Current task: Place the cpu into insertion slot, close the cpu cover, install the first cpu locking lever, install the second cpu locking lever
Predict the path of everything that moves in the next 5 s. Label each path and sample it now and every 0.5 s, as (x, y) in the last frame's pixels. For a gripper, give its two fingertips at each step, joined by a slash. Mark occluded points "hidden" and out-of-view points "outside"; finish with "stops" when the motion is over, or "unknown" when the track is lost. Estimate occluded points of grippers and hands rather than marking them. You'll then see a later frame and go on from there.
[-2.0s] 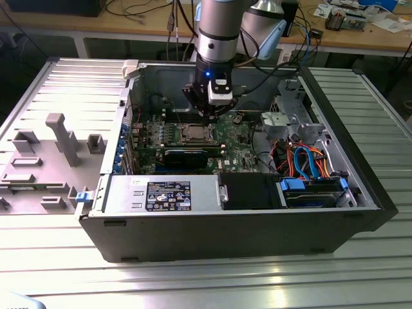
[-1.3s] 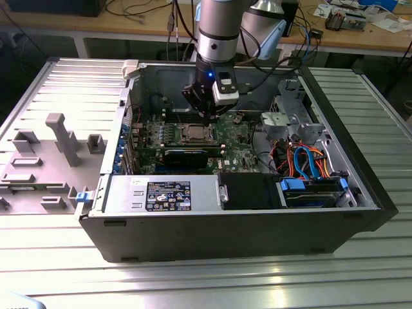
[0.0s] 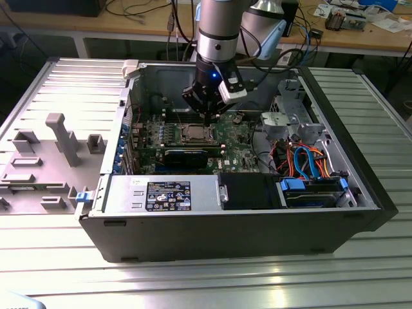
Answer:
gripper: (207, 125)/(207, 125) (207, 125)/(207, 125) (207, 125)/(207, 125) (207, 125)/(207, 125) (206, 123)/(206, 123) (199, 123)/(199, 123) (193, 123)/(193, 123) (186, 123)/(186, 123) (179, 122)/(178, 122) (174, 121)/(174, 121) (172, 118)/(172, 118)

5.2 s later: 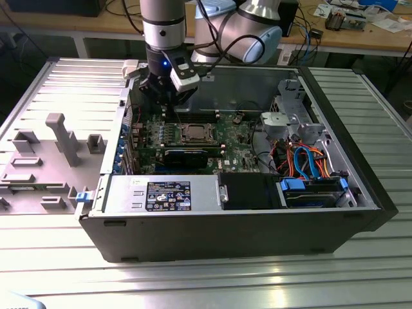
metal CPU locking lever: (176, 113) (176, 113) (176, 113) (176, 113) (177, 113) (178, 113) (180, 112) (183, 112) (185, 113) (188, 114) (189, 115)
gripper: (171, 117)/(171, 117) (170, 114)/(170, 114) (169, 111)/(169, 111) (169, 109)/(169, 109) (170, 109)/(170, 109) (173, 109)/(173, 109) (176, 109)/(176, 109) (179, 109)/(179, 109) stops

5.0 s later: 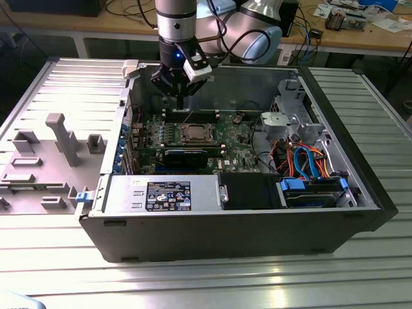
gripper: (181, 109)/(181, 109) (182, 109)/(181, 109) (183, 109)/(183, 109) (186, 109)/(186, 109) (186, 110)/(186, 110) (186, 111)/(186, 111) (186, 112)/(186, 112) (186, 113)/(186, 113) stops

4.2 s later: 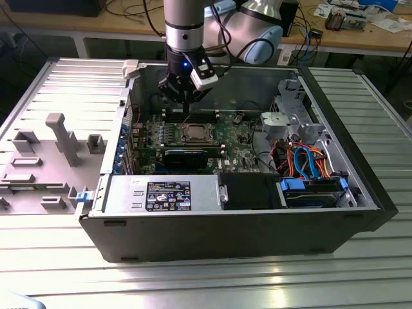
metal CPU locking lever: (189, 115) (190, 115) (190, 115) (190, 115) (191, 115) (192, 116) (194, 117) (195, 118) stops
gripper: (186, 114)/(186, 114) (186, 115)/(186, 115) (186, 116)/(186, 116) (186, 117)/(186, 117) (187, 118)/(186, 118) (187, 119)/(187, 119) (189, 119)/(188, 119) (190, 120)/(190, 120) stops

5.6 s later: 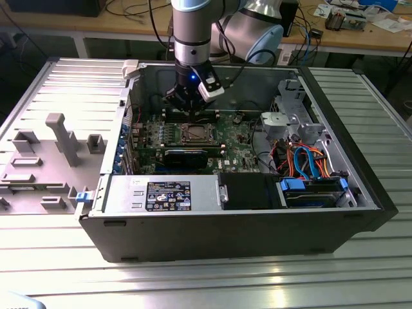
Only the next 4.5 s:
gripper: (192, 122)/(192, 122) (192, 122)/(192, 122) (192, 123)/(192, 123) (192, 123)/(192, 123) (192, 123)/(192, 123) (194, 123)/(194, 123) (197, 123)/(196, 123) (199, 123)/(199, 123) (201, 123)/(201, 123) (203, 123)/(203, 123)

